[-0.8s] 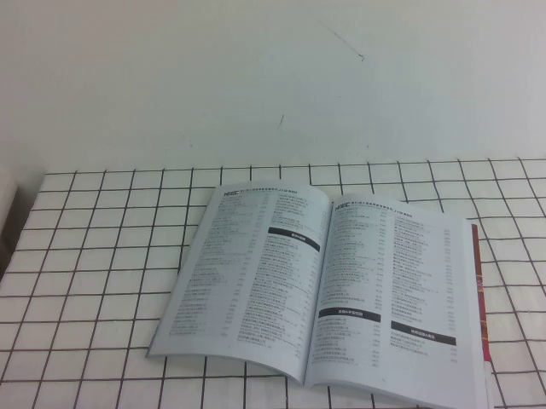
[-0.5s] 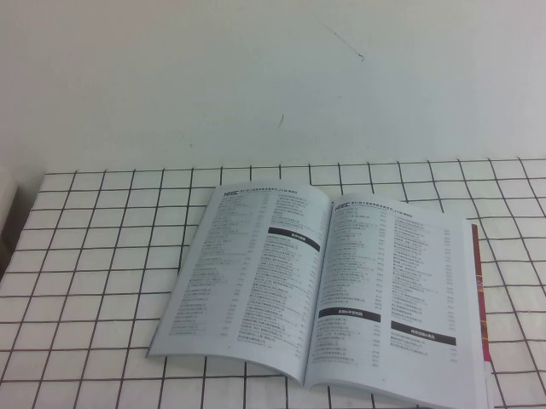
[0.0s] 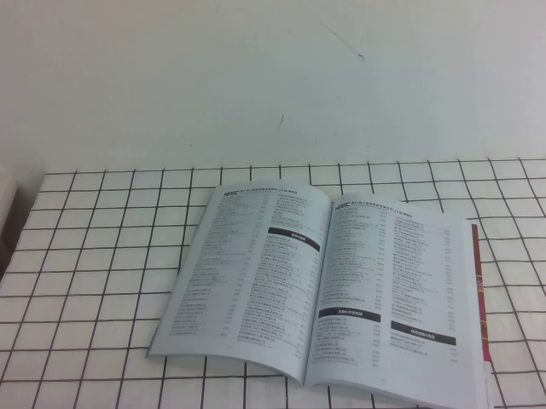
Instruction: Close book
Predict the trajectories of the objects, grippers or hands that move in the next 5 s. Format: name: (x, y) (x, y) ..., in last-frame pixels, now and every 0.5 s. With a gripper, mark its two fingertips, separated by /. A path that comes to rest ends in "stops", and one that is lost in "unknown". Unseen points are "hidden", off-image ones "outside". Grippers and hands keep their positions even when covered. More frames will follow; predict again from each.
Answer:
HEEC show catalogue book: (322, 291) (322, 291) (322, 291) (322, 291) (322, 291) (322, 291) (322, 291) (322, 291) (345, 288) (369, 293) (392, 298)
left gripper: outside outside outside outside outside (97, 236)/(98, 251) (134, 233)/(134, 246) (170, 246)/(168, 258) (225, 273)/(223, 285) (264, 238)/(261, 252) (303, 202)/(299, 218)
right gripper: outside outside outside outside outside (522, 236)/(527, 253) (443, 300)/(458, 329) (428, 327)/(438, 349) (428, 327)/(438, 349) (476, 297)/(483, 320) (523, 268)/(528, 292)

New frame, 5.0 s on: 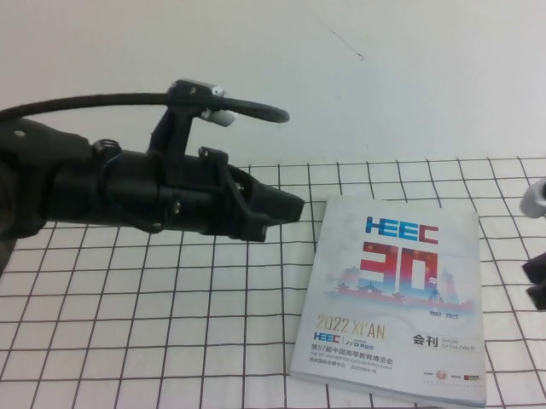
left gripper: (303, 202)/(299, 218) (173, 158)/(169, 170) (64, 266)/(74, 273) (34, 321)/(47, 327) (43, 341)/(55, 346) (23, 372)/(35, 377) (2, 401)/(13, 405) outside outside outside outside

